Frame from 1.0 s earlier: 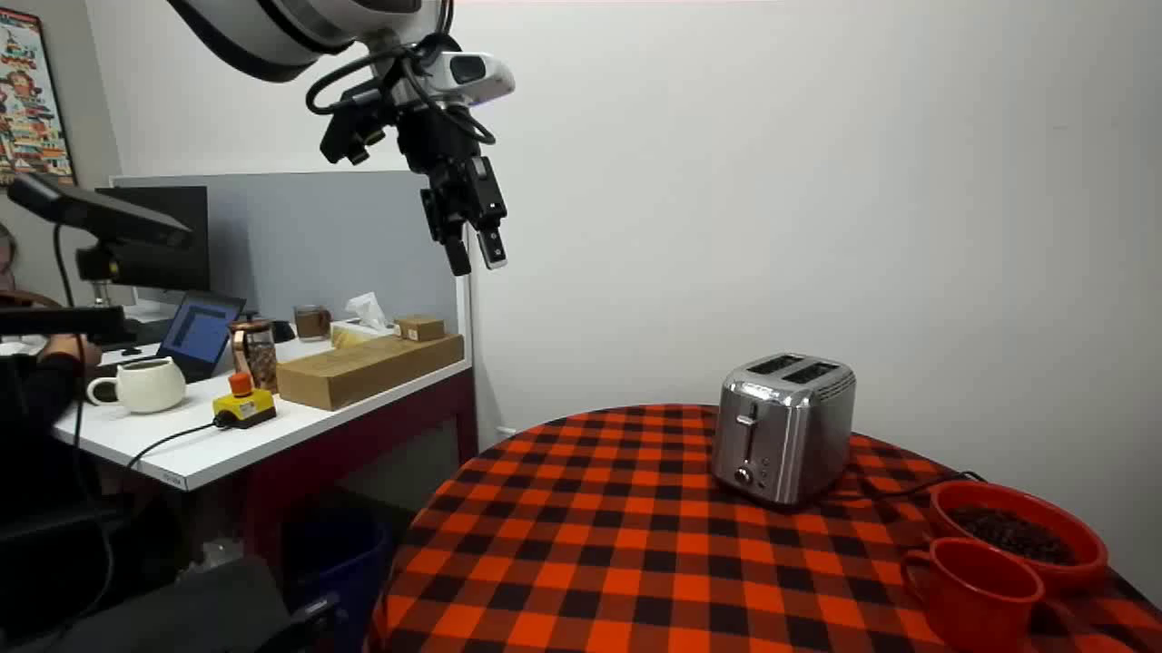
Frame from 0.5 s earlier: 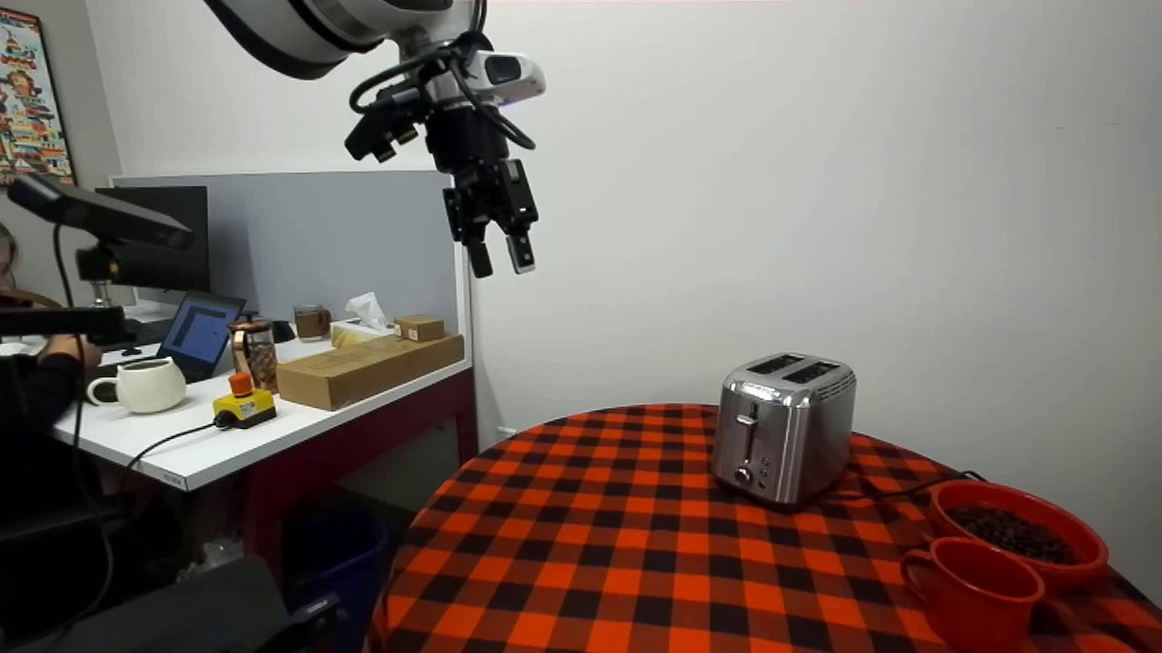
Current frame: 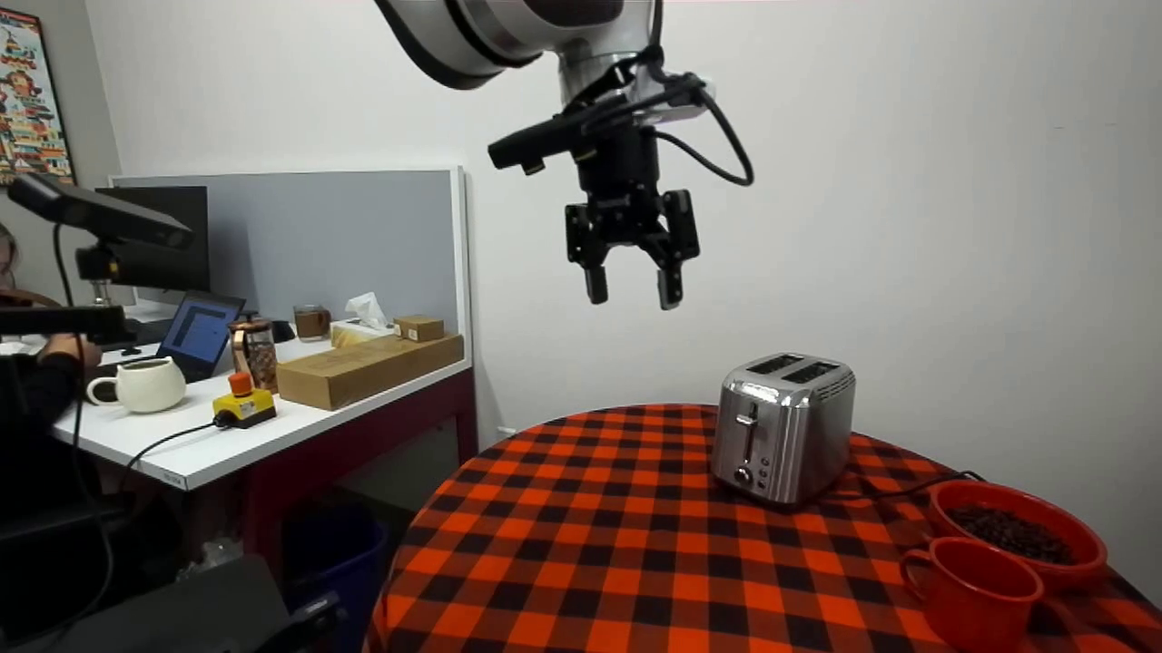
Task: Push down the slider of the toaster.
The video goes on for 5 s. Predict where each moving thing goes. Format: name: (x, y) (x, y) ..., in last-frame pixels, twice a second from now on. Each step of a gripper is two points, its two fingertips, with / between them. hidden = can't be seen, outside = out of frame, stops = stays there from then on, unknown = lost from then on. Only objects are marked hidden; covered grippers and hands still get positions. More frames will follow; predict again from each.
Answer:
silver toaster slider: (746, 421) (746, 421) (746, 421) (746, 421) (747, 420) (748, 419) (748, 420) (748, 431) (746, 451) stops
gripper: (667, 306)/(603, 302) (752, 364)/(682, 355) (781, 394)/(738, 388) (757, 421)/(754, 420) (767, 424)/(764, 424) (769, 418)/(767, 418) (768, 414)/(766, 414) (762, 421)/(759, 421) (754, 454)/(751, 454) (753, 456)/(751, 456) (749, 442)/(718, 436)

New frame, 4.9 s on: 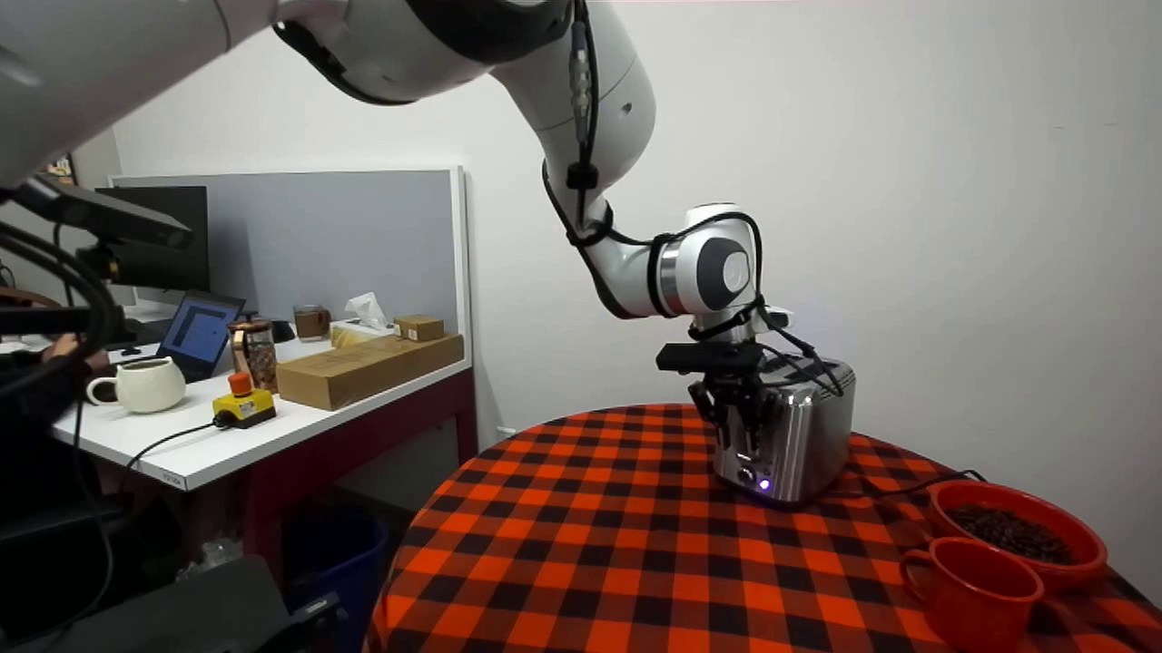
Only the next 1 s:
gripper: (751, 451)/(728, 447) (717, 416)/(667, 404) (646, 402)/(593, 390)

